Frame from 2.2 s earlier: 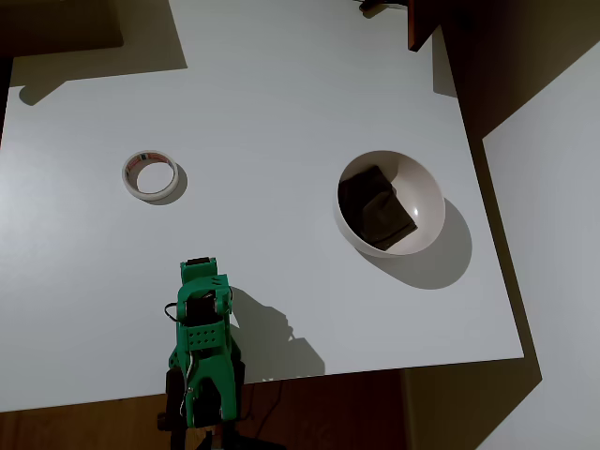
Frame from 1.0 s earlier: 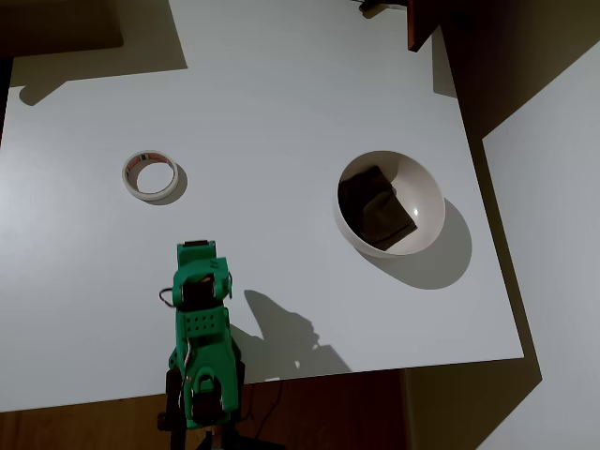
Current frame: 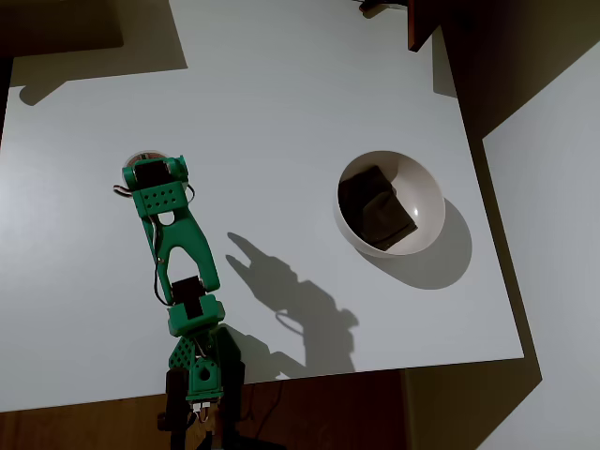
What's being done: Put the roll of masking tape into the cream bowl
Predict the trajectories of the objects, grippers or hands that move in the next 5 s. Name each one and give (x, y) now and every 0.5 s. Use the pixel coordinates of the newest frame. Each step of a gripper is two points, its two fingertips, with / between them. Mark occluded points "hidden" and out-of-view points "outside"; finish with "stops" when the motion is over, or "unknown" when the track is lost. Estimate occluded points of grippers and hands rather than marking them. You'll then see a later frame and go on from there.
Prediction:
roll of masking tape: (150, 175) (150, 175) (150, 175) (150, 175) (150, 175) (150, 175) (149, 174) (150, 158) (172, 125) (269, 132) (385, 158)
gripper: (162, 198)/(158, 170) (150, 191)/(147, 164) (145, 191)/(142, 165) (153, 190)/(152, 165) (149, 188)/(148, 163) (152, 198)/(152, 176) (149, 199)/(149, 196) (150, 175)/(150, 172) (154, 157)/(154, 152) (254, 152)/(256, 148) (378, 175)/(381, 172)

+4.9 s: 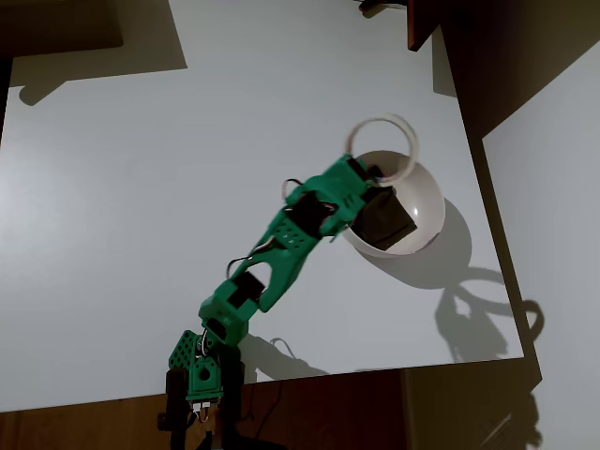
roll of masking tape: (382, 150) (400, 189) (401, 213) (394, 217) stops
gripper: (362, 169)/(366, 167) (389, 200)/(392, 198) (384, 222)/(393, 217) (379, 205)/(388, 201) (327, 164)/(327, 164) (217, 156)/(217, 156) (192, 205)/(192, 205) (196, 238)/(196, 238) (200, 264)/(200, 264) stops

